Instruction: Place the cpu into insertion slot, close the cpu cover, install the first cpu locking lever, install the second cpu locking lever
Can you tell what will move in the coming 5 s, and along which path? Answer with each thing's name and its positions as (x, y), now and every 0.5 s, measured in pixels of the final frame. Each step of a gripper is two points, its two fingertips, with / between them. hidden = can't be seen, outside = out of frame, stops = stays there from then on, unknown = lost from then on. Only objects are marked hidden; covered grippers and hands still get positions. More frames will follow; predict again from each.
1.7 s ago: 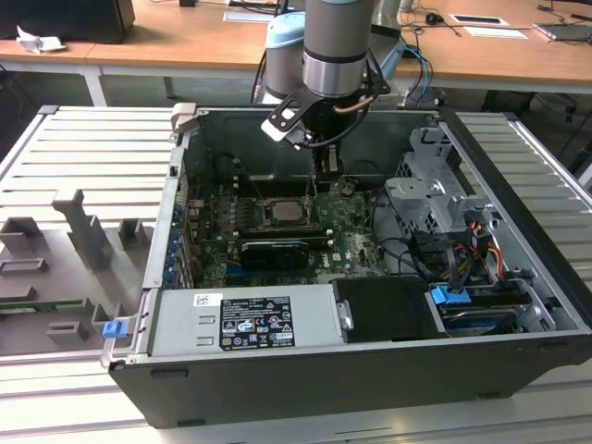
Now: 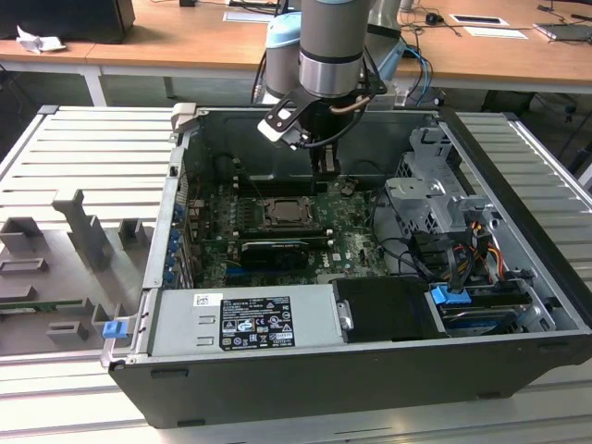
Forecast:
gripper: (319, 194)/(319, 194) (318, 194)/(318, 194) (318, 194)/(318, 194) (317, 195)/(317, 194) (316, 195)/(316, 194) (316, 195)/(316, 194) (308, 195)/(308, 195) (296, 197)/(296, 196) (287, 197)/(287, 197) (287, 196)/(287, 196) (288, 192)/(288, 192)

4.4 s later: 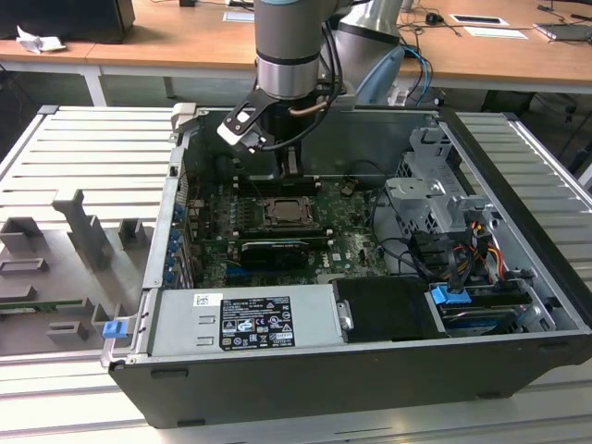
gripper: (287, 196)/(287, 196) (288, 192)/(288, 192) (288, 191)/(288, 191) (288, 190)/(288, 189) (288, 188)/(288, 188) stops

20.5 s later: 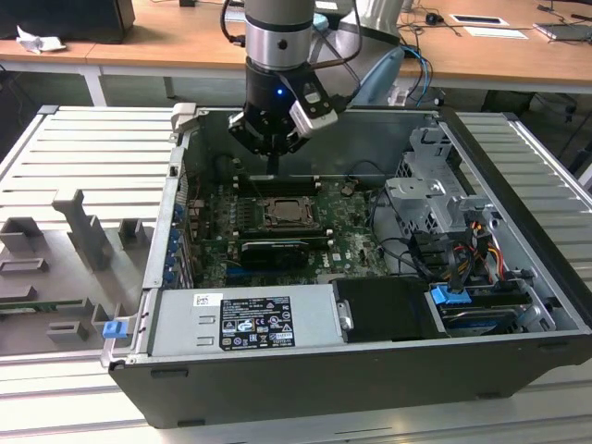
cpu locking lever: (255, 188) (255, 188) (255, 188) (255, 188) (255, 188) (261, 186) (264, 185) (273, 187) (282, 190) stops
gripper: (273, 176)/(272, 176) (260, 179)/(260, 179) (244, 183)/(244, 183) (241, 185)/(240, 185) (239, 185)/(238, 185) (256, 180)/(256, 180) (259, 180)/(258, 180) (266, 180)/(265, 180) (268, 181)/(267, 181) (273, 180)/(273, 180) (277, 183)/(276, 183)

